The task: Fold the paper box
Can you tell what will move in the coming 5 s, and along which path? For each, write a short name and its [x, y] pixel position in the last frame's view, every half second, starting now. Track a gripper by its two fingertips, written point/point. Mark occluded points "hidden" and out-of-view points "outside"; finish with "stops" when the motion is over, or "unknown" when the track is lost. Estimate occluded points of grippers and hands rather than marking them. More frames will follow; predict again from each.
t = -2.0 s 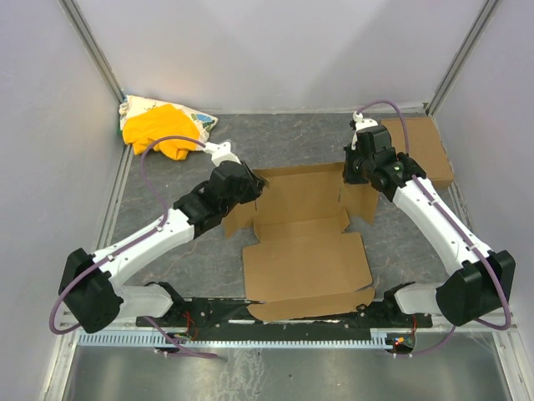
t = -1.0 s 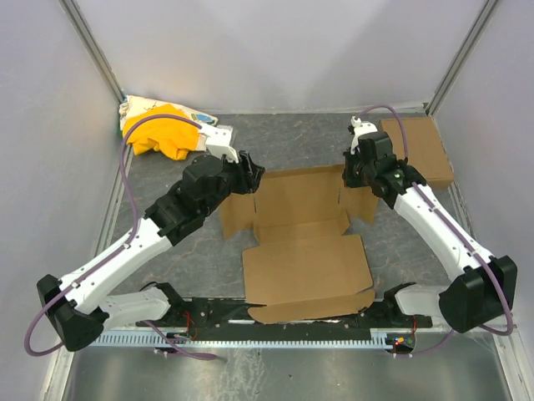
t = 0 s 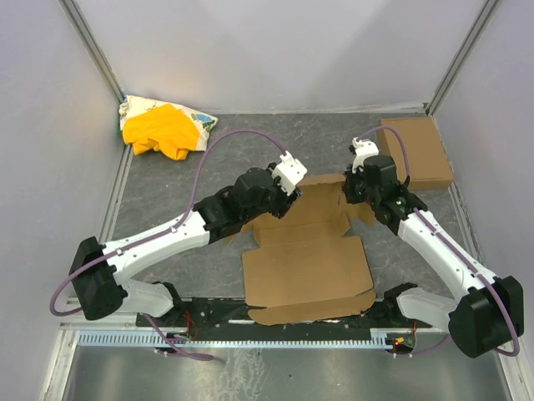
unfolded brown cardboard box: [303, 246] [302, 245] [304, 244] [305, 235] [304, 230] [304, 231] [300, 236] [303, 238] stops
robot's left gripper: [281, 183]/[294, 197] [272, 181]/[284, 196] [275, 185]/[276, 185] [265, 184]/[265, 184] [255, 183]/[255, 183] [258, 183]/[258, 183] [267, 184]/[267, 184] [268, 184]/[268, 184] [268, 185]/[268, 185] [268, 188]/[268, 188] [268, 191]/[268, 191]
robot's right gripper: [343, 187]/[344, 187] [343, 189]/[344, 189] [340, 195]/[345, 194] [347, 187]/[367, 184] [384, 167]/[402, 172] [361, 172]/[370, 176] [352, 171]/[359, 173] [348, 178]/[354, 178] [344, 183]/[350, 183] [331, 190]/[337, 187] [328, 196]/[339, 192]

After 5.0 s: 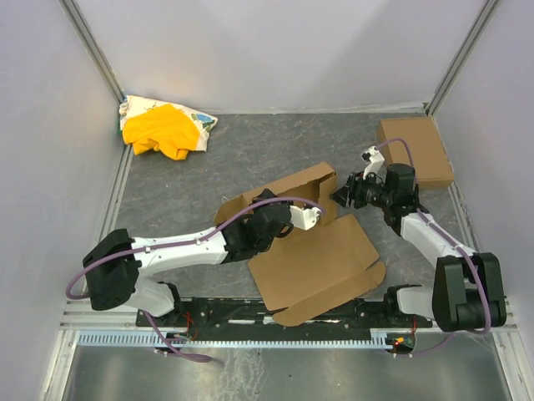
unfolded brown cardboard box: [305, 241] [305, 243] [306, 243] [308, 242] [310, 242] [310, 242] [310, 243] [310, 245] [304, 239] [299, 230] [312, 227]
robot's left gripper: [268, 191]/[268, 191] [269, 195]/[270, 196] [270, 197]/[270, 197] [272, 198]/[272, 198] [276, 199]/[276, 199] [278, 197]/[278, 197] [279, 195]/[279, 197] [272, 187]/[277, 197] [268, 188]/[276, 198] [254, 184]/[271, 198] [186, 173]/[214, 172]
robot's right gripper: [329, 195]/[340, 192] [326, 198]/[337, 194] [325, 195]/[335, 192] [327, 190]/[331, 189] [333, 190]/[335, 189] [337, 190]/[340, 190] [338, 197]/[348, 197] [333, 197]/[347, 196] [326, 192]/[327, 192] [340, 191]/[340, 191] [365, 203]/[365, 203]

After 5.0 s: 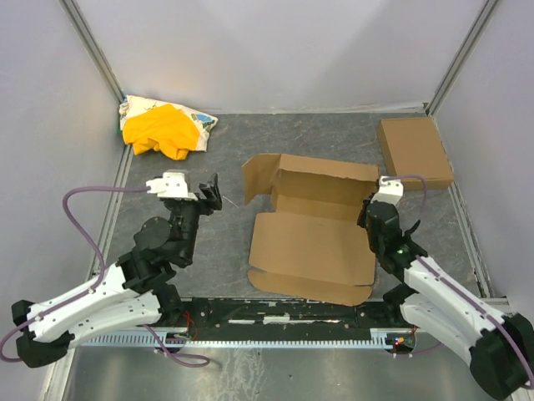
unfolded brown cardboard box: [313, 226] [320, 196] [303, 214] [298, 226] [297, 232] [303, 237] [307, 238] [308, 236] [306, 232] [305, 226] [305, 225]
robot's left gripper: [188, 173]/[217, 173] [182, 189]/[208, 196] [182, 198]/[206, 211] [199, 206]/[219, 229] [215, 209]/[231, 236] [229, 206]/[245, 233] [244, 204]/[260, 229] [257, 199]/[272, 218] [256, 183]/[272, 191] [250, 180]/[251, 181] [248, 185]/[260, 189]
robot's right gripper: [366, 203]/[366, 203] [378, 179]/[378, 179] [357, 180]/[357, 180] [347, 189]/[347, 189] [343, 192]/[343, 192] [343, 195]/[343, 195] [349, 196]/[349, 196] [350, 197]/[350, 197] stops

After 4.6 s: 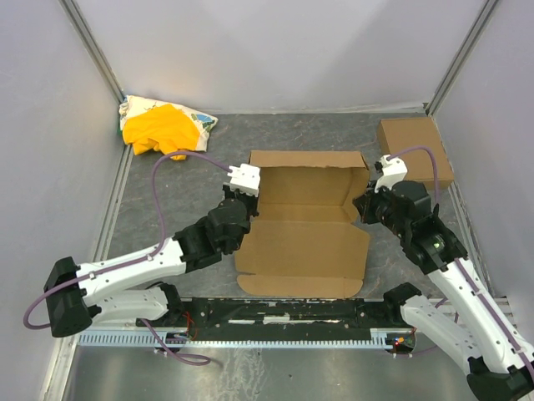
robot's left gripper: [250, 180]/[250, 181] [248, 186]/[260, 190] [254, 188]/[254, 188] [246, 192]/[260, 196] [252, 195]/[253, 195] [248, 195]/[264, 200] [243, 191]/[259, 195] [255, 187]/[270, 192] [262, 173]/[272, 175] [262, 171]/[268, 173] [266, 173]/[266, 173]

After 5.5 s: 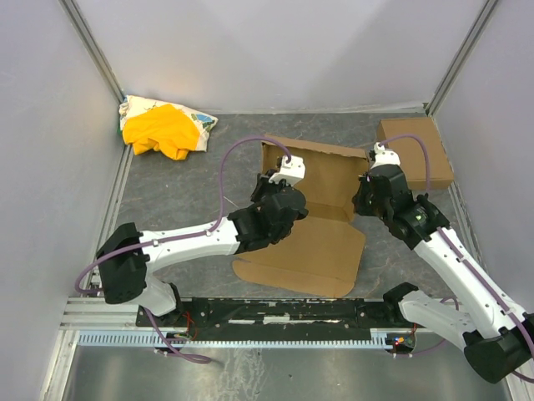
robot's left gripper: [260, 175]/[260, 175] [252, 175]/[267, 179] [242, 173]/[266, 177] [226, 190]/[249, 194] [238, 199]/[260, 207] [248, 194]/[262, 198] [244, 186]/[266, 191] [250, 187]/[251, 187] [257, 181]/[257, 181] [255, 183]/[256, 183] [246, 184]/[266, 190]
robot's right gripper: [353, 198]/[354, 198] [350, 198]/[350, 198] [344, 194]/[344, 194] stops

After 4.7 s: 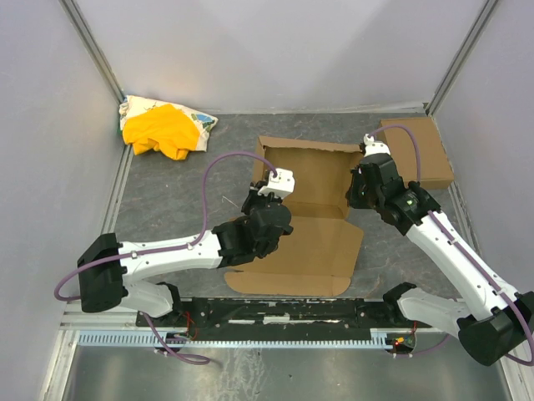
unfolded brown cardboard box: [298, 216] [295, 219] [290, 213] [286, 227] [284, 225] [282, 219] [285, 222] [287, 225] [290, 227] [293, 228] [297, 228]
robot's left gripper: [254, 184]/[255, 184] [234, 186]/[261, 193] [189, 186]/[219, 188] [173, 194]/[201, 197] [160, 205]/[187, 206] [164, 207]/[190, 207] [168, 208]/[194, 208] stops
robot's right gripper: [347, 194]/[347, 194] [343, 192]/[343, 192] [333, 179]/[333, 179] [305, 173]/[324, 166] [293, 165]/[313, 159] [291, 154]/[306, 152] [293, 166]/[303, 164] [303, 171]/[305, 170] [316, 176]/[317, 175] [315, 185]/[334, 173] [273, 173]/[292, 165]

